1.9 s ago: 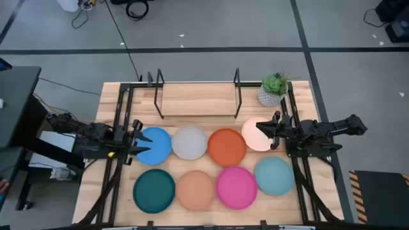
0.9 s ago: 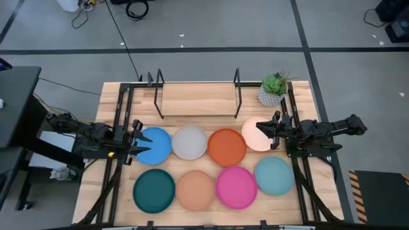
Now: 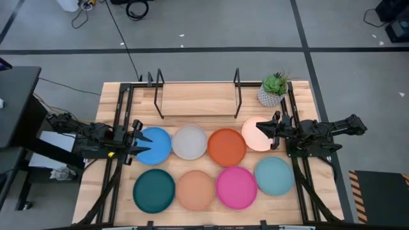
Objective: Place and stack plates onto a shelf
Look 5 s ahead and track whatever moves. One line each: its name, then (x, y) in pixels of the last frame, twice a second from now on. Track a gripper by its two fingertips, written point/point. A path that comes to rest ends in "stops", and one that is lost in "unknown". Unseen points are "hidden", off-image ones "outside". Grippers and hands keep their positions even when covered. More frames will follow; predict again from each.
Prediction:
red-orange plate: (227, 147) (227, 147) (227, 147) (227, 147) (227, 147) (227, 147) (226, 146) (221, 139) (212, 123) (216, 104) (217, 98)
robot's left gripper: (152, 142)/(151, 148) (152, 142)/(151, 148) (151, 148)/(148, 154) (150, 142)/(148, 149) (152, 123)/(153, 128) (152, 122)/(153, 127) (151, 121)/(152, 126) (151, 124)/(152, 129) (150, 123)/(150, 128) (154, 126)/(154, 132) (154, 127)/(155, 132)
robot's right gripper: (256, 125)/(256, 123) (256, 125)/(256, 123) (258, 124)/(258, 122) (247, 134)/(248, 132) (244, 147)/(244, 141) (246, 157)/(242, 151) (243, 154)/(242, 152) (235, 156)/(235, 155) (221, 137)/(221, 137) (218, 118)/(218, 117) (220, 113)/(220, 113)

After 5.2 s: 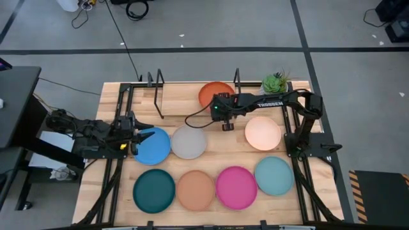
cream plate: (263, 133) (263, 133) (264, 133) (265, 133) (266, 133) (258, 131) (235, 132) (208, 124) (184, 111) (174, 101) (176, 96)
robot's left gripper: (154, 126)/(155, 132) (155, 127)/(155, 133) (155, 127)/(155, 133) (155, 127)/(155, 133) (155, 127)/(155, 133) (155, 127)/(155, 133) (154, 127)/(155, 132) (156, 127)/(156, 133) (163, 133)/(164, 139) (162, 137)/(163, 143) (162, 137)/(163, 142)
robot's right gripper: (220, 115)/(220, 113) (222, 123)/(222, 119) (232, 144)/(232, 139) (247, 147)/(249, 142) (250, 141)/(253, 137) (251, 144)/(251, 142) (239, 150)/(239, 150) (216, 144)/(216, 144) (195, 131)/(195, 131) (183, 114)/(183, 114) (183, 107)/(183, 107)

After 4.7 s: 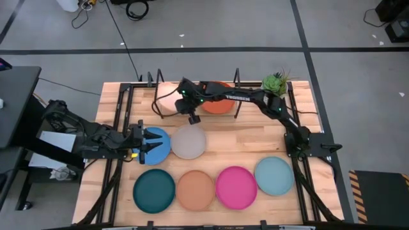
cream plate: (173, 97) (177, 95) (182, 92) (183, 96) stops
magenta plate: (236, 188) (236, 188) (236, 188) (236, 188) (236, 188) (236, 188) (236, 188) (236, 187) (236, 184) (231, 172) (225, 160)
robot's right gripper: (180, 112)/(180, 111) (185, 107)/(185, 106) (191, 108)/(190, 107) (190, 110)/(189, 108) (189, 122)/(188, 120) (197, 146)/(196, 144) (220, 168)/(219, 165) (232, 166)/(231, 159) (232, 165)/(231, 159) (228, 150)/(228, 150) (225, 141)/(225, 141)

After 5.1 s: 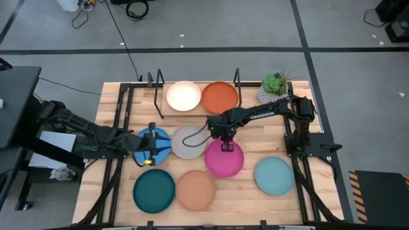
magenta plate: (224, 158) (224, 155) (224, 152) (225, 151) (225, 150) (224, 151) (225, 149) (223, 143) (213, 122) (216, 99) (219, 94)
robot's left gripper: (172, 141)/(172, 146) (184, 141)/(184, 147) (195, 149)/(193, 154) (206, 154)/(204, 158) (211, 157)/(208, 161) (209, 159)/(205, 162) (211, 158)/(208, 161) (212, 159)/(212, 159) (200, 136)/(200, 136) (210, 114)/(210, 114) (212, 112)/(212, 112)
robot's right gripper: (224, 139)/(224, 139) (225, 136)/(225, 136) (223, 133)/(224, 130) (227, 139)/(228, 135) (239, 142)/(240, 138) (241, 145)/(242, 141) (237, 144)/(238, 140) (239, 141)/(241, 138) (241, 142)/(243, 139) stops

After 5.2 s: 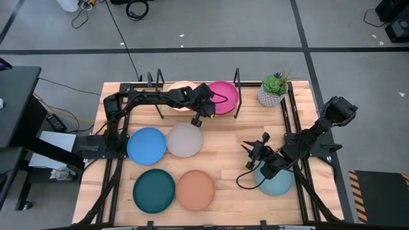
bright blue plate: (146, 146) (146, 146) (146, 146) (146, 146) (146, 146) (146, 144) (147, 143) (148, 143) (148, 140) (148, 137) (148, 136)
robot's left gripper: (212, 112)/(212, 113) (214, 107)/(212, 111) (201, 132)/(201, 137) (184, 145)/(185, 149) (168, 147)/(170, 151) (163, 151)/(165, 154) (160, 150)/(162, 153) (165, 154)/(168, 157) (161, 153)/(164, 156) (164, 149)/(167, 152) (158, 148)/(161, 151)
robot's right gripper: (242, 144)/(243, 142) (241, 145)/(243, 142) (241, 145)/(243, 142) (235, 145)/(236, 142) (234, 147)/(235, 144) (232, 144)/(233, 141) stops

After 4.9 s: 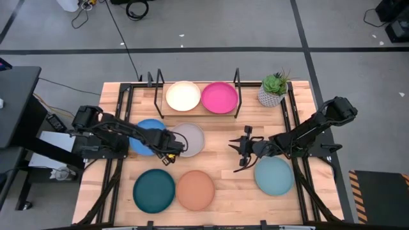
bright blue plate: (148, 137) (148, 134) (167, 132) (202, 105) (212, 95) (218, 94) (220, 97) stops
robot's left gripper: (159, 147)/(162, 151) (157, 148)/(157, 149) (169, 152)/(169, 152) (204, 124)/(204, 124) (202, 112)/(202, 112) (209, 109)/(209, 109) (210, 107)/(209, 110) (201, 126)/(201, 130) (198, 142)/(199, 147) (202, 147)/(203, 152) (198, 147)/(200, 152)
robot's right gripper: (229, 144)/(229, 141) (229, 144)/(230, 141) (230, 146)/(231, 143) (233, 150)/(234, 146) (237, 153)/(237, 150) (237, 153)/(238, 149) (237, 153)/(238, 150) (237, 151)/(238, 148) (234, 146)/(235, 143) stops

